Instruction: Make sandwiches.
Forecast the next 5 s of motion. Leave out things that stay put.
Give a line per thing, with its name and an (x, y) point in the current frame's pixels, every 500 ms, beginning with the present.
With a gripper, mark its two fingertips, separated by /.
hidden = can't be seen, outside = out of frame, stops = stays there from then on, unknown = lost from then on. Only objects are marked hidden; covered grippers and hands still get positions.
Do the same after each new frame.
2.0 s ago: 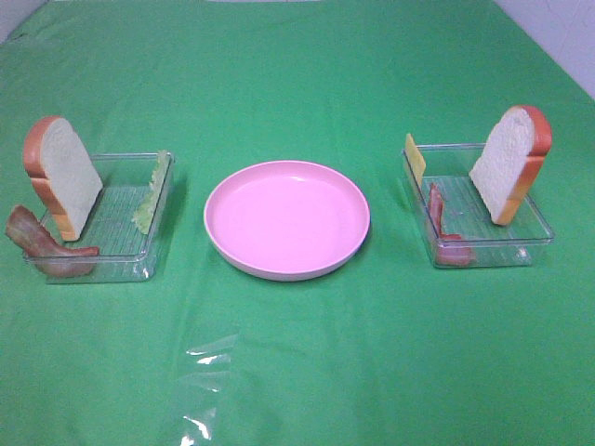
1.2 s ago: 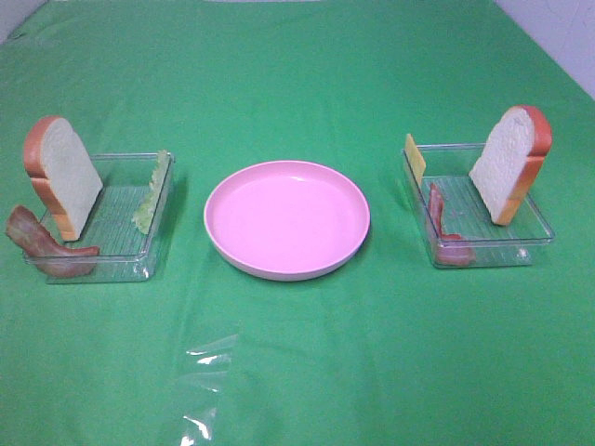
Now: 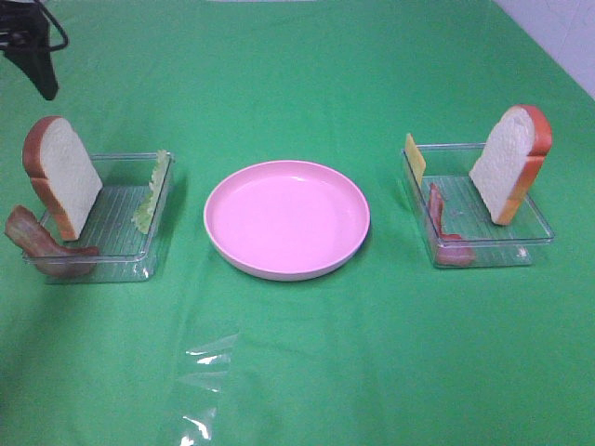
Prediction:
white bread slice: (62, 177) (62, 177) (62, 177) (62, 177) (62, 177) (62, 177) (62, 177) (62, 143) (60, 95) (83, 81) (166, 93)
left gripper: (0, 100)/(50, 98) (9, 126)/(62, 124) (17, 152)/(75, 150) (26, 173)/(83, 171) (43, 173)/(69, 171) (45, 173)/(66, 172) (45, 173)/(66, 172) (44, 137)/(67, 135) (39, 90)/(63, 86) (60, 76)/(85, 69) (143, 91)/(166, 82)

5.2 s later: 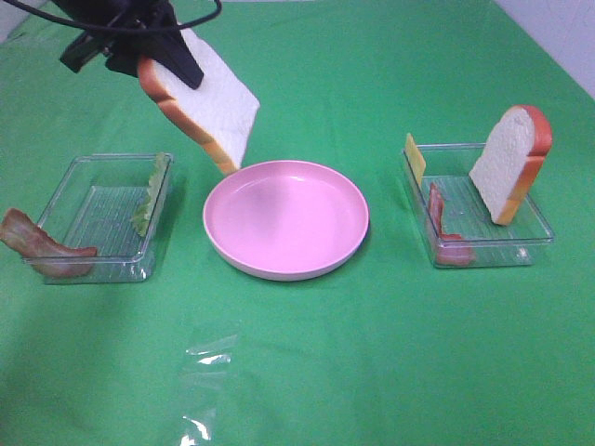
white bread slice: (200, 98) (257, 150) (293, 186) (296, 197) (293, 204) (278, 221) stops
left gripper: (177, 98)/(198, 87) (238, 148)/(257, 137) (277, 183)/(295, 174) (276, 195)/(303, 183) (261, 201)/(315, 181) (219, 159)/(290, 145) (162, 137)/(243, 131) (104, 117)/(195, 119) (95, 147)/(183, 154) (111, 169)/(191, 177) (127, 181)/(193, 187)

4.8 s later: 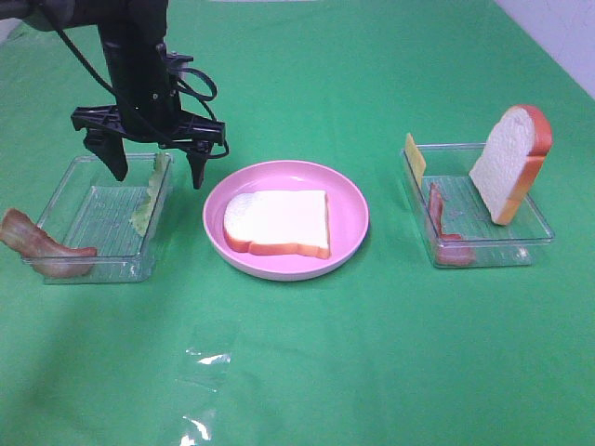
green lettuce leaf: (150, 195) (150, 195) (149, 195) (154, 180) (190, 148) (278, 158) (337, 183) (317, 201) (298, 205) (285, 212) (281, 214)
left gripper: (122, 180)/(197, 188) (135, 181)/(186, 187) (160, 183)/(166, 185) (160, 166)/(166, 167) (190, 129)/(195, 130) (275, 140)/(281, 139) (333, 169)/(338, 166) (312, 188)/(318, 186) (281, 188)/(285, 187) (245, 183)/(290, 189) (183, 160)/(256, 170)

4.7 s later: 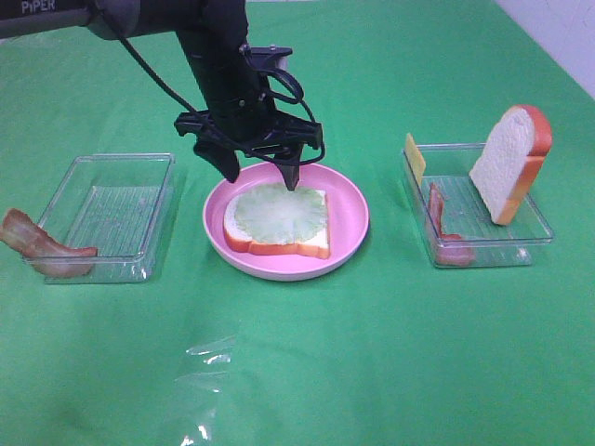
bacon strip: (45, 248) (45, 248) (45, 248) (45, 248) (45, 248) (45, 248) (45, 248) (45, 248) (38, 236) (32, 223) (23, 170)
left gripper: (232, 182)/(292, 190) (159, 149)/(238, 160) (85, 115)/(183, 131) (5, 161)/(46, 166) (0, 220)/(41, 223) (0, 241)/(76, 244) (0, 240)/(69, 246) (0, 233)/(56, 244) (5, 223)/(41, 229) (11, 212)/(27, 214) (10, 158)/(16, 158)

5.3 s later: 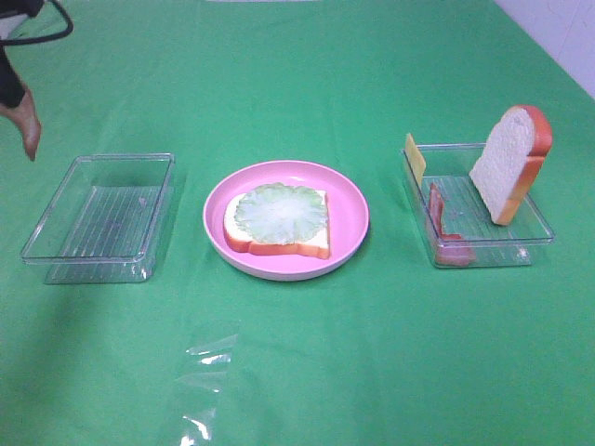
bacon strip: (22, 118) (184, 105) (251, 146) (311, 190) (293, 205) (284, 203) (281, 205) (275, 211) stops
left gripper: (10, 107)/(17, 106) (181, 94)/(188, 88) (250, 135)/(257, 129) (312, 180)/(319, 175) (270, 203)/(276, 201) (255, 202)/(261, 200) (254, 199)/(260, 197) (212, 157)/(275, 158) (111, 84)/(192, 91) (20, 61)/(104, 60) (3, 64)/(78, 61)

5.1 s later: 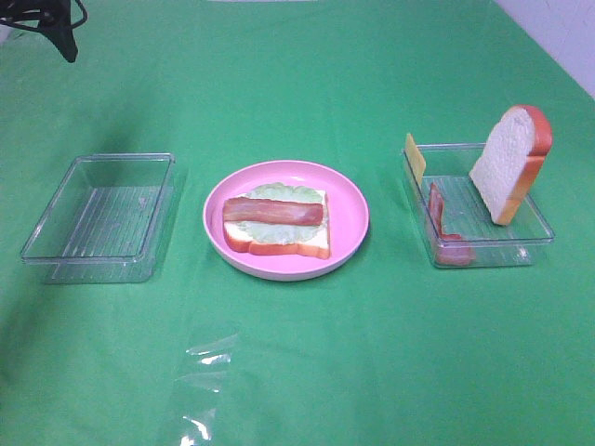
left gripper: (0, 65)/(72, 62) (0, 109)/(7, 106) outside outside outside outside outside outside outside outside outside
right gripper: outside outside outside outside outside outside outside outside outside (506, 193)/(568, 199) (431, 156)/(517, 157)

